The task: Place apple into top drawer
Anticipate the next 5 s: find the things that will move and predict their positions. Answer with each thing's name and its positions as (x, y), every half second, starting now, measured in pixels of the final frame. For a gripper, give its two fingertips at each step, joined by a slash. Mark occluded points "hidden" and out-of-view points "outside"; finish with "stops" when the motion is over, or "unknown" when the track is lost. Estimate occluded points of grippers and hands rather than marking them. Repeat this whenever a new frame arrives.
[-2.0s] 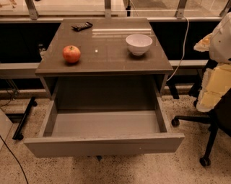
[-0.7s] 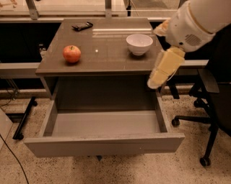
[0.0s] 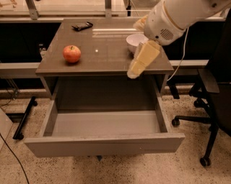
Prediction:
robot gripper with yellow fingers: (131, 76)/(135, 26) (123, 72)/(126, 25) (114, 67)/(117, 24) (105, 68)/(110, 26) (94, 67)/(100, 28) (85, 65)/(92, 29) (77, 65)/(83, 32) (71, 65)/(77, 34) (67, 64)/(74, 36) (66, 65)/(73, 41) (66, 62)/(69, 49)

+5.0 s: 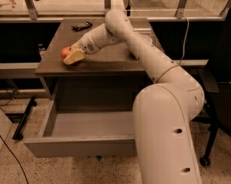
red apple: (70, 55) (76, 52) (83, 51) (98, 79) (101, 96) (100, 105) (97, 106) (99, 110) (99, 112) (100, 117) (100, 119)
robot gripper with yellow fingers: (66, 62)/(69, 49) (71, 59)/(76, 44) (79, 60)/(84, 42) (93, 89)/(98, 69) (97, 107)/(102, 87) (95, 114)/(101, 96) (92, 114)/(99, 98) (94, 117)/(100, 103) (94, 120)/(100, 105) (94, 124)/(101, 110) (95, 126)/(101, 112)

